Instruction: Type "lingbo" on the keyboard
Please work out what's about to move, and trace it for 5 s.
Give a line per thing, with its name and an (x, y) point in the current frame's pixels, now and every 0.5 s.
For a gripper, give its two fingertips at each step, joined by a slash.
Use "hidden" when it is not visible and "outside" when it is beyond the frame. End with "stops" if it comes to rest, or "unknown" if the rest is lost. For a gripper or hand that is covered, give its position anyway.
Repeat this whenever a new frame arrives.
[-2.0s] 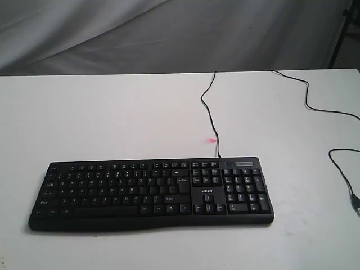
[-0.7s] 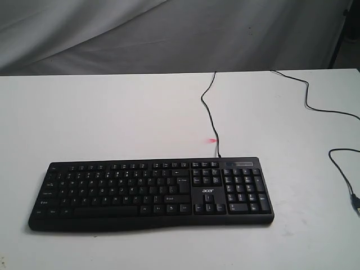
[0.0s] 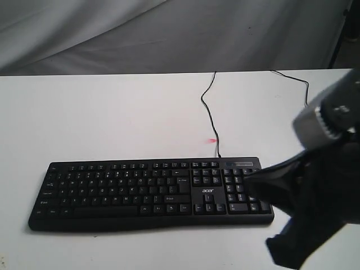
robot's right gripper: (247, 183)/(247, 183) (155, 162)/(155, 162) (144, 169)/(144, 169) (121, 173)/(121, 173) (134, 178)/(134, 178) (137, 183)/(137, 183) (139, 184)/(139, 184) (140, 186)/(140, 186) (137, 181)/(137, 181) (126, 167)/(126, 167) (128, 175)/(128, 175)

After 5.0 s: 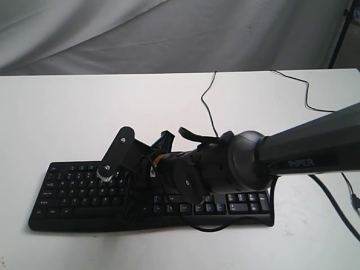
robot's right gripper: (128, 175)/(128, 175) (126, 173)/(126, 173) (125, 177)/(125, 177) (127, 180)/(127, 180) (124, 176)/(124, 176) (114, 186)/(114, 186) (108, 194)/(108, 194) (109, 194)/(109, 194) (110, 196)/(110, 196) (92, 179)/(92, 179) (96, 185)/(96, 185)

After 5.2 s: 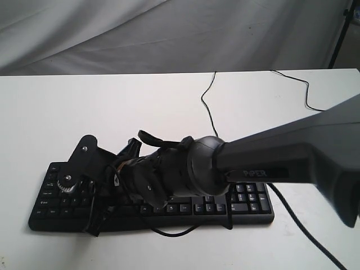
robot's right gripper: (96, 187)/(96, 187) (98, 189)/(98, 189) (96, 181)/(96, 181) (102, 188)/(102, 188) (97, 192)/(97, 192) (98, 193)/(98, 193) (99, 192)/(99, 192) (123, 170)/(123, 170) (137, 173)/(137, 173) (139, 175)/(139, 175) (139, 176)/(139, 176)

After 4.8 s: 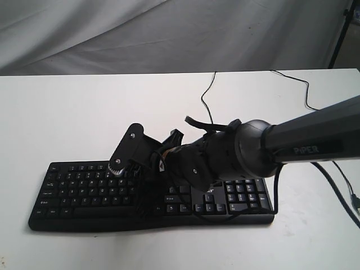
robot's right gripper: (139, 175)/(139, 175) (138, 179)/(138, 179) (133, 163)/(133, 163) (145, 155)/(145, 155) (231, 147)/(231, 147) (274, 177)/(274, 177) outside outside outside outside outside

